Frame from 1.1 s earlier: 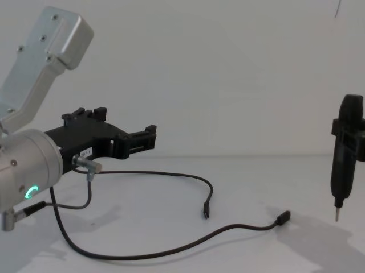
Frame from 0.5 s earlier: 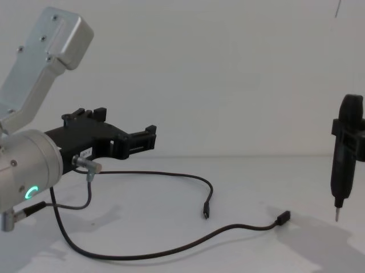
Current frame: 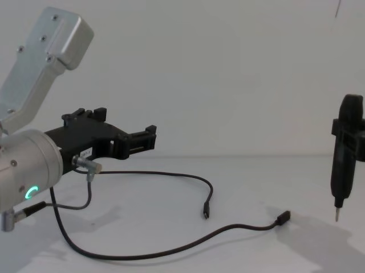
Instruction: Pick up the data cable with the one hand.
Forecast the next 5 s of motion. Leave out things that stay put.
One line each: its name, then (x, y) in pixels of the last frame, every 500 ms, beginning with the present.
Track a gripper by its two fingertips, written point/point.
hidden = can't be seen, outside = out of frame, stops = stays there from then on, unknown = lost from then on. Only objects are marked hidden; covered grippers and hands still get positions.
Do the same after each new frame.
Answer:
black data cable: (152, 217) (152, 217) (152, 217) (152, 217) (152, 217) (152, 217) (152, 218) (152, 218) (152, 215) (151, 210) (151, 204)
black tester screwdriver: (346, 151) (346, 151) (346, 151) (346, 151) (346, 151) (346, 151) (346, 151) (346, 151) (344, 137) (340, 113) (333, 100)
left gripper: (102, 114)/(152, 135) (115, 115)/(163, 138) (142, 132)/(185, 157) (180, 164)/(220, 192) (208, 195)/(247, 224) (218, 211)/(252, 235) (224, 220)/(247, 236) (229, 229)/(243, 238) (232, 227)/(240, 232) (232, 215)/(240, 220) (230, 202)/(236, 207)
right gripper: (336, 128)/(356, 125) (336, 128)/(356, 125) (336, 128)/(356, 125) (336, 128)/(356, 125) (336, 128)/(356, 125) (336, 128)/(356, 125) (336, 128)/(356, 125) (336, 128)/(356, 125) (335, 114)/(355, 111) (332, 91)/(352, 89) (325, 77)/(346, 76)

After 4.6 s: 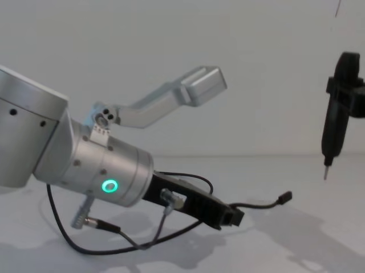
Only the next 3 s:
black data cable: (151, 209) (150, 203) (150, 199) stops
black tester screwdriver: (339, 109) (331, 98) (323, 92) (316, 96) (310, 99) (307, 99) (306, 100)
left gripper: (233, 213)/(240, 218) (229, 199)/(236, 204) (227, 190)/(233, 195) stops
right gripper: (331, 86)/(352, 84) (324, 75)/(344, 74) (316, 69)/(336, 68) (309, 73)/(328, 72) (303, 76)/(323, 75) (300, 77)/(319, 76) (299, 78)/(318, 77)

